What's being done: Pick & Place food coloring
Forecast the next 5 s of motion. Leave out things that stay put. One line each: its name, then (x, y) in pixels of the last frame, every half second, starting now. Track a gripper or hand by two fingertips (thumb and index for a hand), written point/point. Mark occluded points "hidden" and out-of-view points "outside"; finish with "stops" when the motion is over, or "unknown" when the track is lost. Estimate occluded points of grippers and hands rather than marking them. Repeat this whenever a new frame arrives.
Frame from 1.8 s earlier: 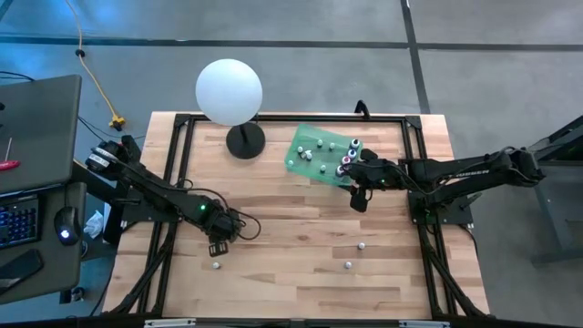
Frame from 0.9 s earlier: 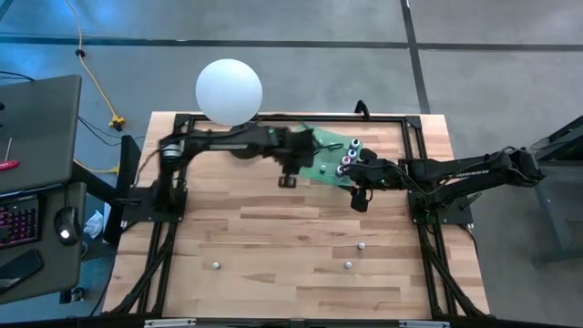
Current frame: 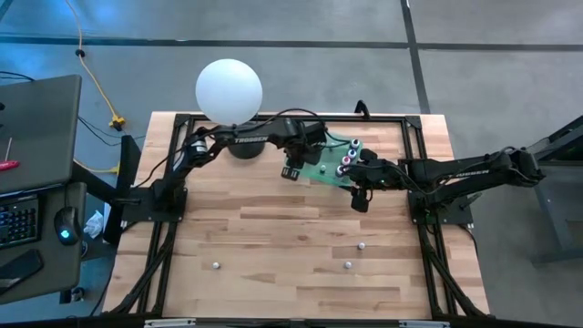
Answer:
robot's left gripper: (302, 160)/(300, 164) (301, 164)/(300, 167) (301, 164)/(299, 167) (301, 162)/(298, 170) (291, 155)/(287, 165) (275, 191)/(272, 201) (256, 197)/(257, 208) (260, 193)/(262, 204) stops
robot's right gripper: (339, 187)/(341, 175) (339, 187)/(342, 175) (339, 187)/(342, 175) (339, 187)/(342, 175) (339, 187)/(342, 175) (339, 210)/(337, 198) (348, 240)/(343, 228) (360, 255)/(355, 244) (362, 254)/(357, 243) (361, 249)/(359, 246) (321, 199)/(319, 194)

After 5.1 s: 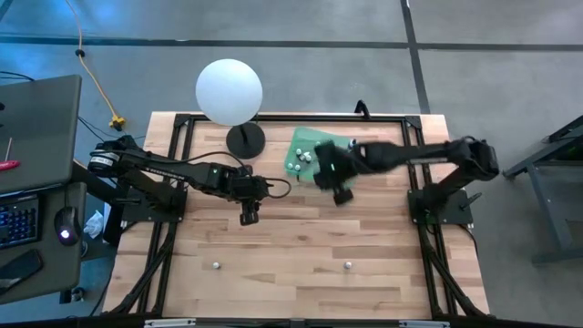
robot's right gripper: (319, 182)/(317, 179) (324, 155)/(323, 151) (328, 158)/(326, 152) (326, 161)/(323, 153) (342, 227)/(340, 217) (351, 269)/(348, 259) (347, 271)/(345, 261) (347, 270)/(344, 260) (348, 271)/(345, 262) (348, 265)/(347, 262) (325, 191)/(323, 186)

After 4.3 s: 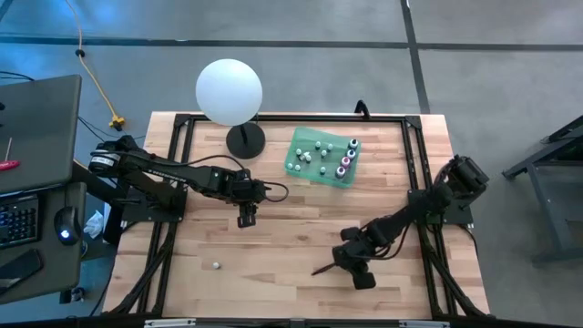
robot's left gripper: (257, 197)/(258, 207) (257, 196)/(258, 207) (260, 196)/(261, 207) (260, 196)/(262, 207) (260, 196)/(262, 207) (260, 198)/(261, 209) (250, 204)/(251, 214) (229, 237)/(230, 248) (215, 254)/(216, 266) (217, 258)/(217, 270) (218, 261)/(219, 273)
robot's right gripper: (349, 271)/(348, 266) (335, 228)/(333, 224) (328, 153)/(328, 149) (335, 155)/(334, 151) (335, 154)/(334, 150) (334, 157)/(333, 151) (330, 156)/(328, 147) (315, 166)/(312, 155) (314, 174)/(312, 164) stops

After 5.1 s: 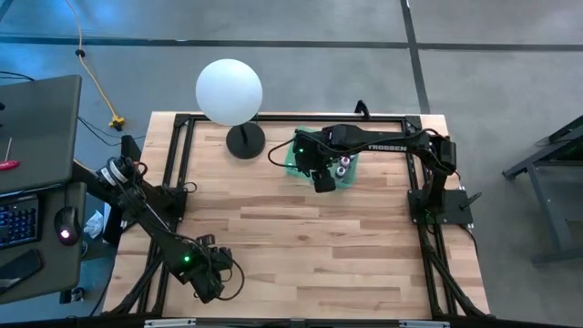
robot's left gripper: (219, 263)/(220, 275) (215, 257)/(217, 269) (215, 258)/(216, 269) (227, 257)/(227, 260) (275, 193)/(275, 197) (295, 151)/(295, 156) (308, 158)/(308, 162) (304, 162)/(303, 167) (299, 161)/(298, 169) (281, 167)/(279, 175) (252, 167)/(253, 175)
robot's right gripper: (314, 175)/(312, 165) (313, 175)/(311, 165) (310, 174)/(308, 164) (326, 183)/(324, 173) (336, 178)/(334, 167) (339, 188)/(337, 178) (340, 194)/(339, 185) (339, 191)/(339, 181) (339, 190)/(339, 181) (349, 187)/(349, 176) (364, 181)/(364, 170)

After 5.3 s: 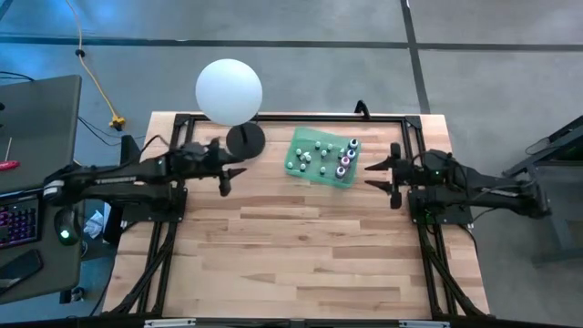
robot's left gripper: (246, 160)/(248, 168) (230, 162)/(233, 169) (229, 164)/(231, 171) stops

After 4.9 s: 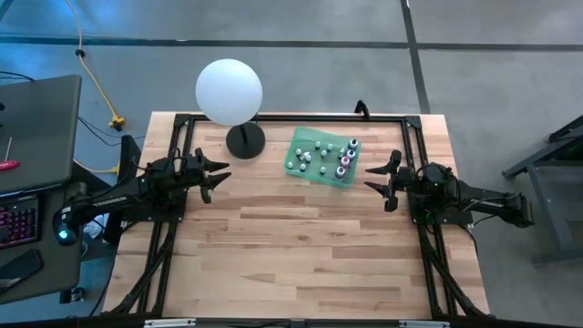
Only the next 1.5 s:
human hand: outside outside (40, 238)/(57, 222) (50, 225)/(60, 214)

